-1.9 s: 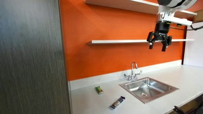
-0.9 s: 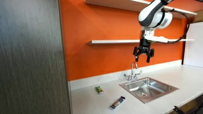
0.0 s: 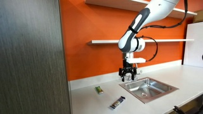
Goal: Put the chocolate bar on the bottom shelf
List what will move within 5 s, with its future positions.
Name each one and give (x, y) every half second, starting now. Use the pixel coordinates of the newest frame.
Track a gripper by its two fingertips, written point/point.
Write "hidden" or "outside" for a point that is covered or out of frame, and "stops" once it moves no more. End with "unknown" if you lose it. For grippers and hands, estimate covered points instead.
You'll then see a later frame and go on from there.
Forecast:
gripper: (132, 80)/(124, 81) (128, 85)/(119, 87) (127, 90)/(118, 92) (126, 94)/(118, 97) (126, 94)/(118, 96) (128, 95)/(118, 97) (126, 97)/(116, 97) (125, 96)/(114, 95) (126, 98)/(115, 97) (126, 100)/(115, 98) (126, 102)/(116, 100)

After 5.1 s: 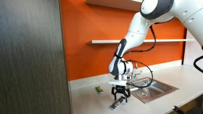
dark-wrapped chocolate bar: (117, 103) (117, 103) (117, 103) (117, 102) (118, 101) (117, 98) (119, 94) (125, 91) (127, 86) (126, 81) (124, 71)
gripper: (126, 102)/(116, 100) (127, 102)/(116, 100) (124, 103)/(118, 101) (122, 102)/(118, 101) (122, 101)/(118, 100) (121, 95)/(118, 95) (121, 91)/(117, 91) (126, 88)/(122, 88) (128, 84)/(124, 85) (125, 78)/(121, 79) (122, 68)/(119, 68)

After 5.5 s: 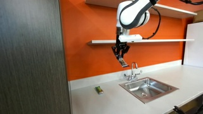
dark-wrapped chocolate bar: (122, 62) (121, 52) (120, 43) (118, 40) (117, 38) (116, 38) stops
gripper: (122, 58)/(118, 59) (120, 48)/(116, 49) (120, 40)/(116, 41) (120, 37)/(116, 38) (118, 37)/(115, 38) (117, 37)/(114, 37) (116, 38)/(113, 38) (115, 38)/(112, 39) (115, 40)/(112, 40) (117, 39)/(111, 40) (118, 36)/(111, 37)

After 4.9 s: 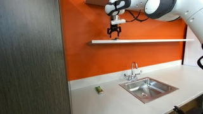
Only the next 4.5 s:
gripper: (118, 36)/(111, 38) (120, 32)/(113, 34) (123, 32)/(116, 34) (123, 35)/(115, 37) (124, 46)/(115, 48) (132, 67)/(122, 69) (140, 81)/(129, 82) (143, 86)/(132, 88) stops

